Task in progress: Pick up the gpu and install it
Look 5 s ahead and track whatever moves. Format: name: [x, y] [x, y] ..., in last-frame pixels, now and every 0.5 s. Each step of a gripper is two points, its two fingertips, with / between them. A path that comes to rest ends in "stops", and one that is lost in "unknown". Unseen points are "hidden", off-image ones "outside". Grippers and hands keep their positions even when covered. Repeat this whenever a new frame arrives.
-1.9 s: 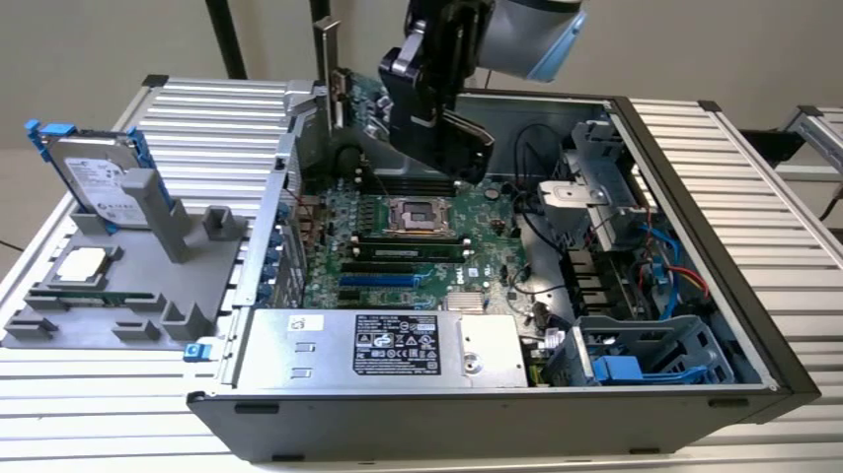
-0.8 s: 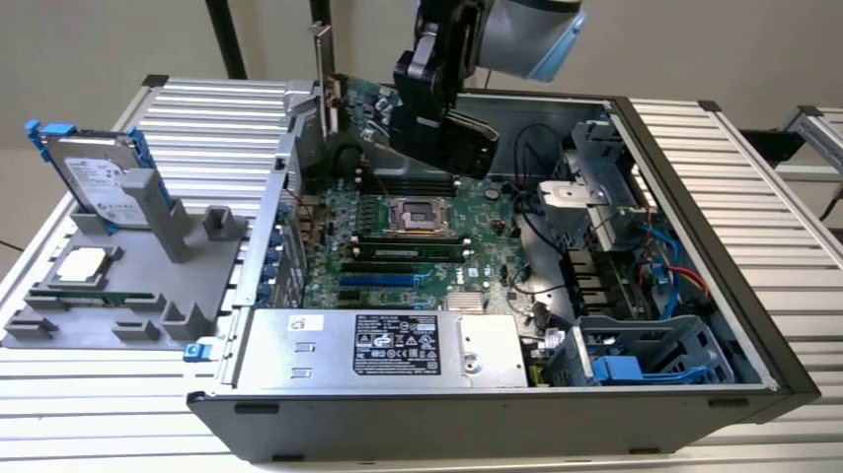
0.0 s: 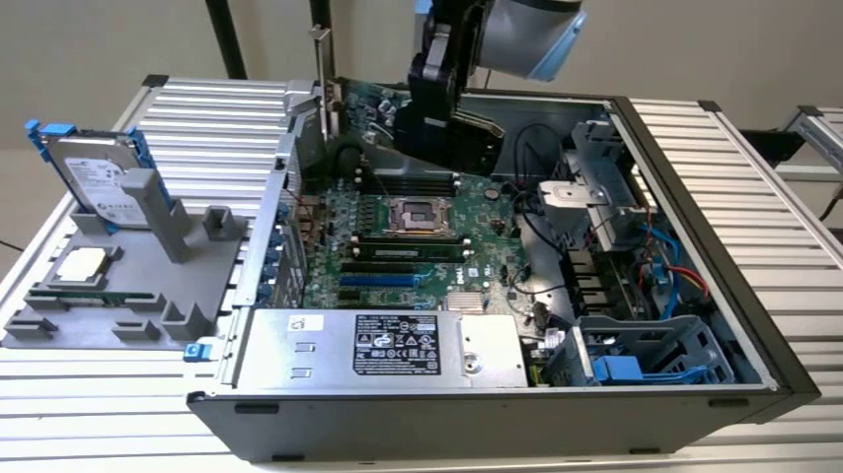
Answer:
green graphics card with black cooler: [408, 125] [410, 125] [412, 125] [415, 125] [418, 126] [420, 126] [423, 127] stops
gripper: [443, 135]/[443, 135] [446, 135]/[446, 135] [449, 135]/[449, 135] [451, 134]/[451, 134] [454, 134]/[454, 134] [457, 134]/[457, 134] stops

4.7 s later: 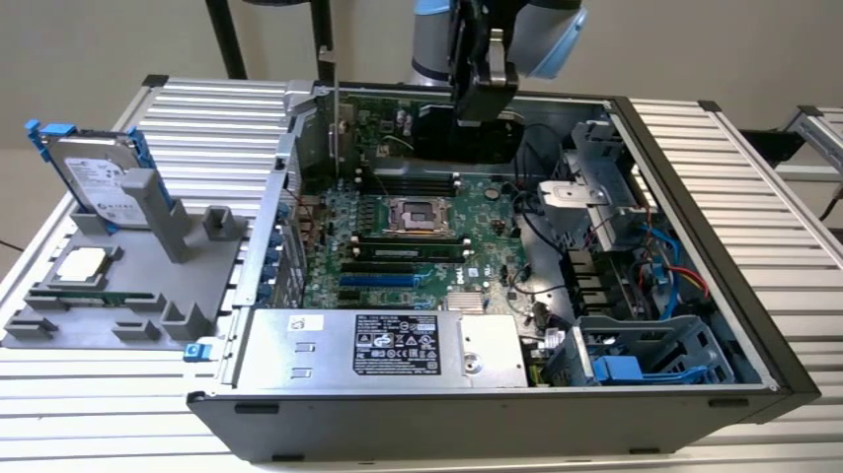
green graphics card with black cooler: [425, 129] [428, 132] [430, 134] [431, 137] [431, 140] [431, 142] stops
gripper: [463, 134]/[463, 134] [465, 136]/[465, 136] [467, 139]/[467, 139] [468, 142]/[468, 142] [468, 143]/[468, 143] [467, 145]/[467, 145] stops

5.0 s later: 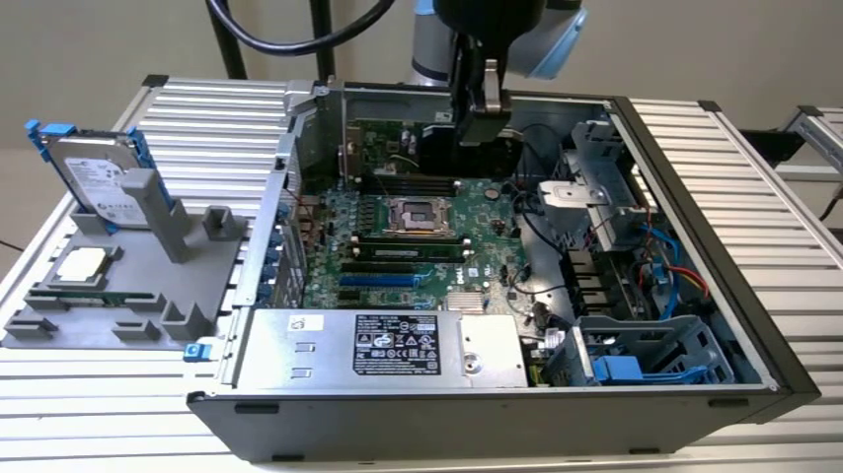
gripper: [465, 151]/[465, 151] [464, 152]/[464, 152] [464, 154]/[464, 154] [463, 155]/[463, 155] [463, 157]/[463, 157] [462, 159]/[462, 159] [462, 160]/[462, 160] [461, 162]/[461, 162] stops

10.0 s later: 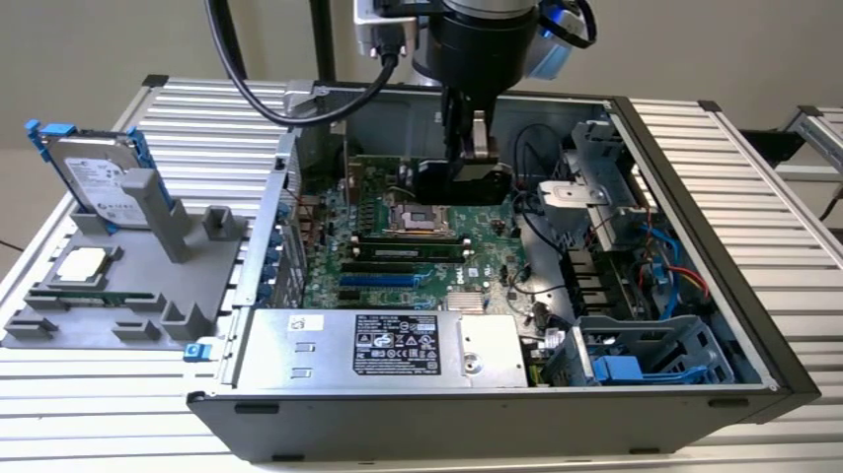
green graphics card with black cooler: [425, 180] [424, 182] [423, 184] [421, 187] [420, 189] [420, 190] [419, 192] stops
gripper: [458, 182]/[458, 182] [456, 184]/[456, 184] [454, 186]/[454, 186] [453, 188]/[453, 188] [452, 190]/[452, 190] [452, 192]/[452, 192] [451, 194]/[451, 194] stops

